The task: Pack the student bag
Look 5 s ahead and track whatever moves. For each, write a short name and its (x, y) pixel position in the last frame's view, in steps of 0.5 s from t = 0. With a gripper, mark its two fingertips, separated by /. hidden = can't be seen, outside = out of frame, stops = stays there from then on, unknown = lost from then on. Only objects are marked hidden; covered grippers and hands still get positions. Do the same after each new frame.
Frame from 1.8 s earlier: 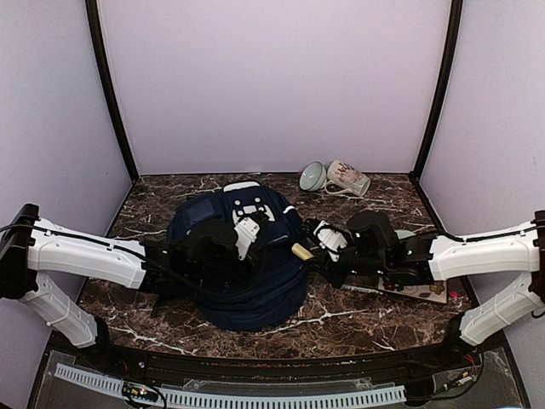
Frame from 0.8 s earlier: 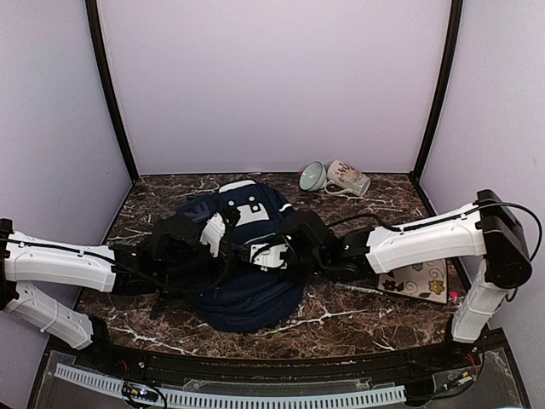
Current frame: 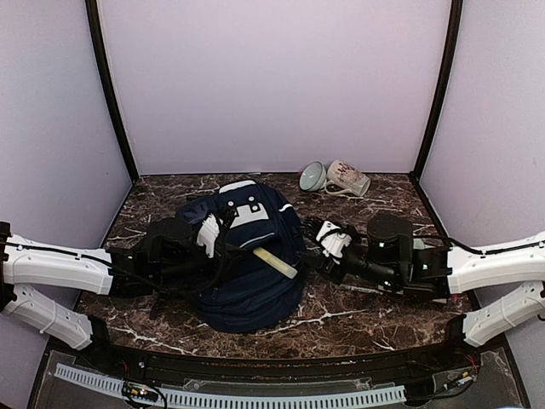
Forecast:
navy blue backpack: (239, 255) (239, 255) (239, 255) (235, 254) (229, 254) (228, 256) stops
pale yellow highlighter: (275, 262) (275, 262) (273, 262) (273, 257) hidden (253, 251) (252, 252) (251, 255) stops
thin white pen: (358, 289) (358, 289) hidden (358, 289) (358, 289) (358, 289) (358, 289) (358, 289) (354, 290) (345, 293) (336, 296)
robot's left gripper: (244, 253)/(245, 253) (245, 254)/(245, 254) (245, 254)/(246, 255) (246, 256)/(247, 257) (242, 259)/(242, 259) (240, 263)/(241, 263) (240, 263)/(241, 263) (239, 267)/(239, 267) (238, 271)/(238, 272) stops
robot's right gripper: (297, 254)/(310, 231) (298, 281)/(307, 265) (287, 281)/(292, 273) (277, 252)/(283, 246) (267, 240)/(274, 234) (303, 247)/(319, 233) (327, 276)/(349, 256) (322, 280)/(345, 261) (334, 294)/(357, 279) (338, 287)/(342, 285) (318, 283)/(322, 281)

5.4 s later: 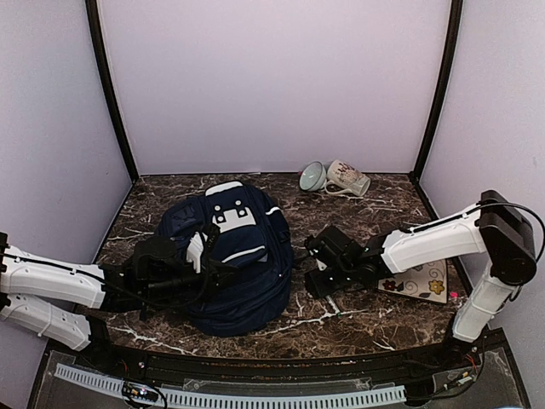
thin white pen: (329, 298) (328, 296) (329, 295) (328, 295) (328, 292) (328, 273) (313, 270) (294, 274) (276, 284) (259, 282) (240, 274)
robot's right gripper: (307, 286)/(324, 278) (315, 295)/(333, 287) (325, 315)/(339, 308) (332, 310)/(336, 308) (338, 309)/(341, 307) (341, 292)/(344, 290) (333, 281)/(336, 277) (323, 288)/(325, 284) (308, 296)/(309, 292) (287, 287)/(288, 283) (263, 273)/(264, 270)

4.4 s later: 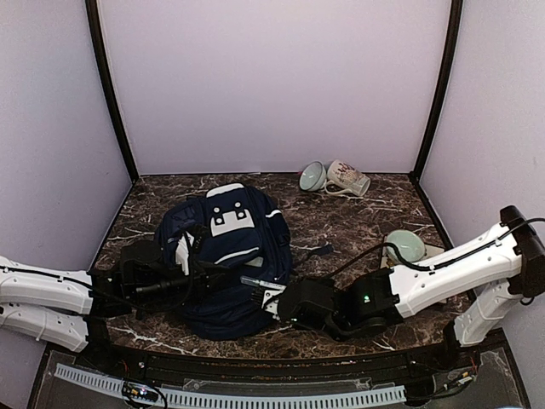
navy blue backpack: (224, 261) (224, 261) (224, 261) (224, 261) (225, 260) (233, 259) (259, 235) (273, 251) stops
pale yellow highlighter: (246, 260) hidden hidden hidden hidden (247, 242) (273, 200) (293, 217) hidden hidden hidden
thin white pen: (262, 284) (240, 274) hidden hidden hidden (236, 251) hidden hidden hidden hidden hidden
robot's left gripper: (229, 272)/(229, 272) (229, 273)/(230, 273) (230, 273)/(230, 274) (229, 270)/(230, 271) (229, 270)/(229, 271) (237, 236)/(238, 236) (276, 176)/(277, 176) (293, 200)/(294, 201) (294, 218)/(295, 219) (237, 183)/(272, 194) (179, 192)/(202, 180)
robot's right gripper: (293, 291)/(294, 287) (268, 275)/(268, 272) (249, 273)/(250, 270) (240, 273)/(244, 260) (250, 274)/(261, 252) (285, 255)/(313, 227) (332, 239)/(367, 219) (342, 248)/(373, 230) (316, 277)/(345, 254) (327, 258)/(360, 241) (331, 255)/(364, 242)

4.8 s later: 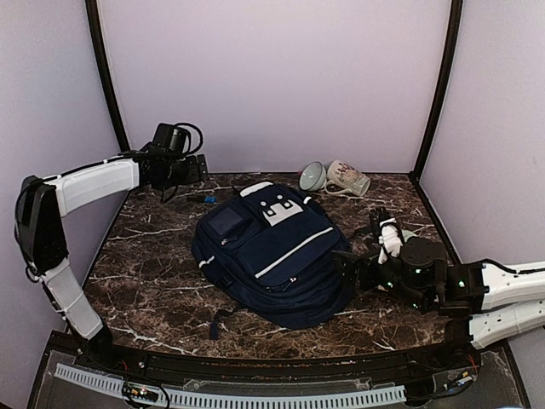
black marker with blue cap: (201, 199) (201, 199) (201, 198) (204, 195) (190, 203) (174, 213) (174, 213) (174, 214) (182, 207) (200, 194) (233, 225)
robot's left gripper: (180, 179)/(208, 172) (186, 206)/(204, 190) (195, 202)/(204, 187) (202, 195)/(203, 194) (189, 199)/(191, 198) (169, 215)/(169, 215) (159, 212)/(184, 203) (168, 221)/(184, 216) (174, 219)/(181, 217) (192, 199)/(199, 199) (227, 227)/(232, 232)
robot's right gripper: (332, 253)/(366, 240) (328, 257)/(363, 243) (329, 257)/(364, 244) (330, 254)/(365, 241) (331, 251)/(366, 238) (321, 253)/(354, 238) (318, 257)/(351, 242) (320, 254)/(353, 239) (325, 251)/(358, 237) (329, 254)/(358, 239) (322, 265)/(343, 247)

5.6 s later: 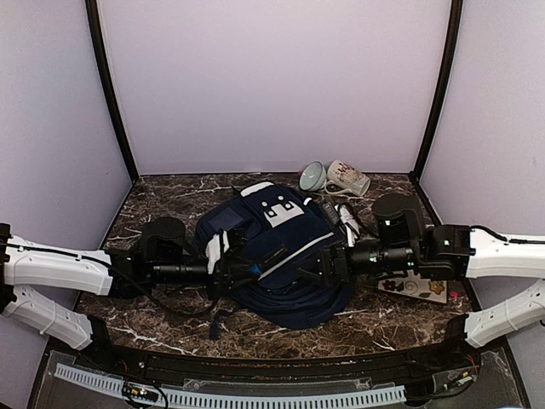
black marker with blue cap: (270, 260) (275, 265) (279, 268) (282, 265) (309, 247) (335, 238) (359, 234) (365, 234) (355, 239) (341, 242) (315, 248)
robot's left gripper: (255, 266)/(258, 275) (263, 275)/(265, 284) (265, 275)/(267, 285) (262, 272)/(267, 289) (254, 256)/(268, 294) (272, 254)/(288, 286) (305, 255)/(320, 282) (309, 262)/(309, 262) (305, 252)/(306, 252) (299, 243)/(300, 243) (299, 246)/(300, 247)
robot's right gripper: (293, 269)/(313, 258) (284, 271)/(296, 266) (284, 266)/(291, 263) (284, 264)/(287, 263) (311, 244)/(313, 243) (353, 226)/(356, 226) (369, 227)/(372, 226) (373, 229)/(376, 229) (368, 225)/(371, 225) (347, 240)/(350, 240) (326, 244)/(329, 244)

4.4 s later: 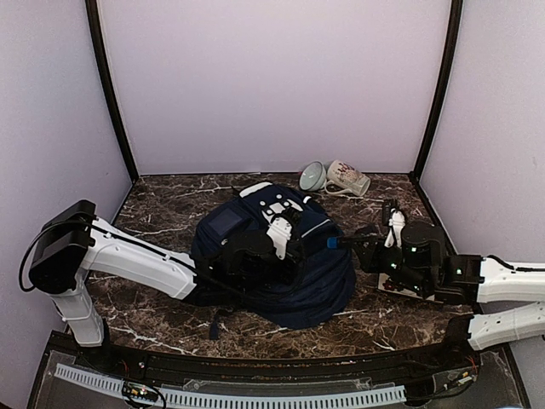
black marker with blue cap: (347, 243) (322, 245) (302, 254) (294, 257) hidden hidden hidden hidden hidden hidden hidden
robot's left gripper: (299, 243)/(300, 244) (299, 245)/(300, 245) (297, 253)/(298, 253) (299, 255)/(300, 256) (302, 254)/(303, 254) (310, 258)/(314, 262) (302, 256)/(325, 281) (255, 245)/(281, 271) (231, 256)/(257, 279) (236, 271)/(257, 298) (250, 278)/(265, 307)
robot's right gripper: (353, 239)/(356, 240) (335, 238)/(338, 239) (304, 257)/(306, 257) (295, 257)/(299, 256) (317, 245)/(336, 242) (336, 248)/(354, 244) (337, 254)/(354, 249) (324, 267)/(342, 260) (303, 276)/(324, 268) (295, 288)/(317, 279) (303, 293)/(326, 285)

